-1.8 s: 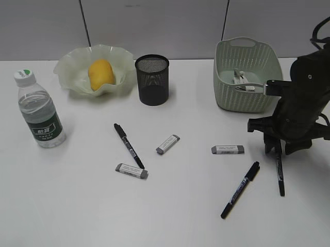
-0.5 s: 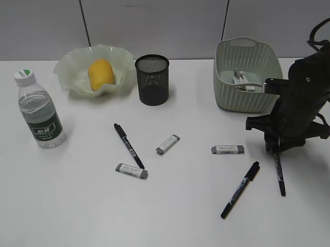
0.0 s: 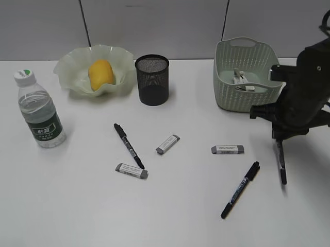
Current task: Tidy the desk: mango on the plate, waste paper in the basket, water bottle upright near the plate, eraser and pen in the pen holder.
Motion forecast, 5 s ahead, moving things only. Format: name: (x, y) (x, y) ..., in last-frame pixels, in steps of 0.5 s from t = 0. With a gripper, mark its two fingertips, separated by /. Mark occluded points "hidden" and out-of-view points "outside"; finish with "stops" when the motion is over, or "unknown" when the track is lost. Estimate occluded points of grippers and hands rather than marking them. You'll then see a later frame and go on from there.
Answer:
black marker pen: (281, 156) (254, 86) (190, 31) (160, 24) (157, 40) (158, 58) (158, 72) (154, 74) (150, 76) stops
robot's right gripper: (276, 135)/(284, 136) (249, 53)/(257, 53) outside outside (152, 21)/(156, 20) (154, 36)/(158, 35) (148, 38)/(161, 34) (141, 8)/(155, 3) outside outside outside

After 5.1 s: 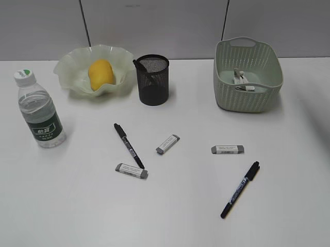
robot's left gripper: outside outside outside outside outside (51, 92)/(78, 92) (100, 102)/(123, 97) (106, 104)/(127, 100) (118, 127)/(137, 121) (120, 136)/(137, 130) (120, 137)/(137, 131)

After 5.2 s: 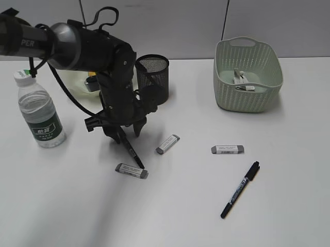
black marker pen: (129, 146) (127, 146) (121, 120) (113, 52) (135, 7) (142, 9) (147, 21) (153, 35) (154, 51) (153, 67) (150, 71)
robot's left gripper: (119, 139)/(136, 133) (121, 139)/(126, 137) (115, 116)/(120, 115) (102, 39)/(107, 37) outside outside (150, 5)/(154, 6) (156, 26)/(159, 27) (155, 38)/(159, 39) (151, 37)/(163, 40) (144, 12)/(157, 15)

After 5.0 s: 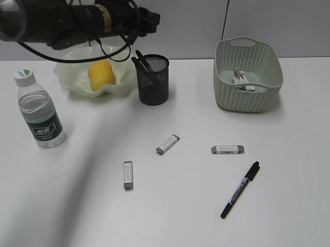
robot's left gripper: (145, 16)/(158, 20) outside outside outside outside stops
robot's right gripper: outside outside outside outside outside outside outside outside outside outside (324, 169)/outside

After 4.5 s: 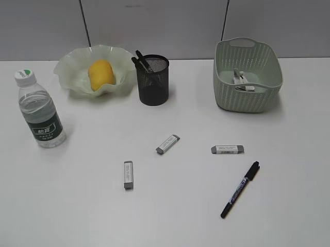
black marker pen: (240, 189) (240, 189) (240, 189) (240, 189) (240, 189) (240, 189) (240, 189) (241, 190) (242, 191) (244, 190) (245, 139)
robot's right gripper: outside (326, 169)/outside (266, 153)/(295, 158) (246, 151)/(270, 161) (242, 161)/(267, 171) (244, 155)/(269, 167) (246, 171)/(268, 181) (242, 171)/(262, 181) (247, 171)/(260, 177) (249, 172)/(256, 175) (252, 121)/(260, 123)

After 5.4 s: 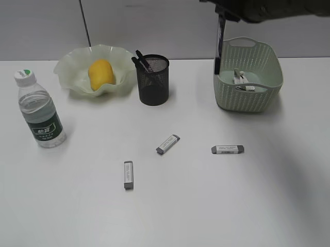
black marker pen: (220, 40) (168, 17) (148, 25) (145, 36) (147, 46) (150, 55) (151, 60) (153, 64) (154, 69) stops
robot's right gripper: (221, 7)/(229, 8) outside outside (137, 22)/(142, 20) (142, 32)/(147, 30) (145, 37)/(148, 36) (137, 34)/(149, 29) outside (222, 15)/(237, 4) (270, 50)/(288, 43) outside

